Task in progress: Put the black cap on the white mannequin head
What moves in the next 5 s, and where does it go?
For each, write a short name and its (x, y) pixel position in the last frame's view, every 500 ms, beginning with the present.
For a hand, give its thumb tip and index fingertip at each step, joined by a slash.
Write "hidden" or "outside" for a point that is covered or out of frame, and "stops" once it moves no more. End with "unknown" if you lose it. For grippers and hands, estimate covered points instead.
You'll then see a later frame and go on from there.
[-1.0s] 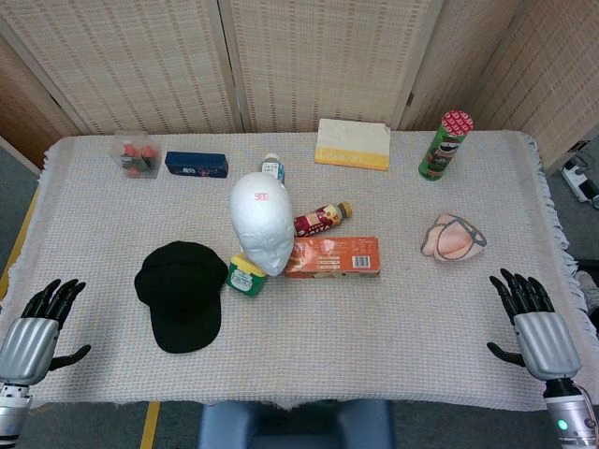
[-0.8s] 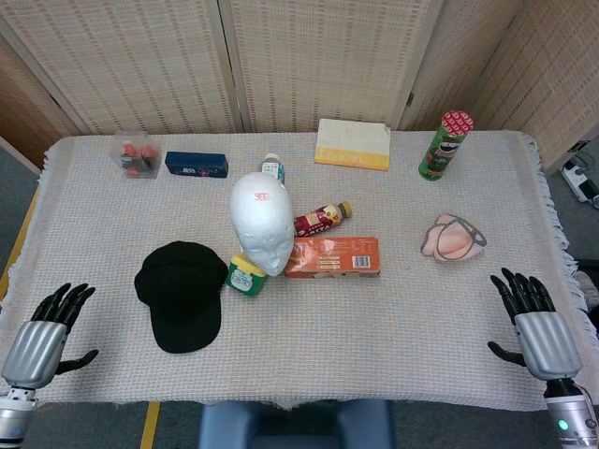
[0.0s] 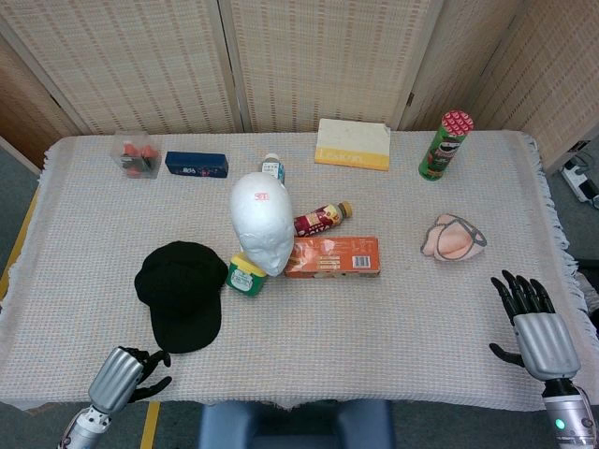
black cap: (182, 294) (182, 294) (182, 294) (179, 290) (172, 279) (164, 257) (161, 221) (193, 168) (241, 182) (258, 218) (257, 223)
left robot hand: (170, 378)/(168, 365) (197, 369)/(205, 348) (199, 354)/(207, 336) (187, 346)/(192, 327) (171, 334)/(173, 316) (151, 304)/(149, 289) (136, 253)/(132, 242) (155, 199)/(153, 190) (206, 213)/(203, 206) (226, 255)/(228, 241) (189, 276)/(191, 238)
right robot hand: (490, 344)/(491, 278) (490, 346)/(491, 280) (491, 348)/(493, 281) (489, 351)/(489, 284) (485, 355)/(483, 288) (484, 358)/(481, 290) (484, 358)/(482, 289) (490, 354)/(491, 285) (498, 351)/(502, 281) stops

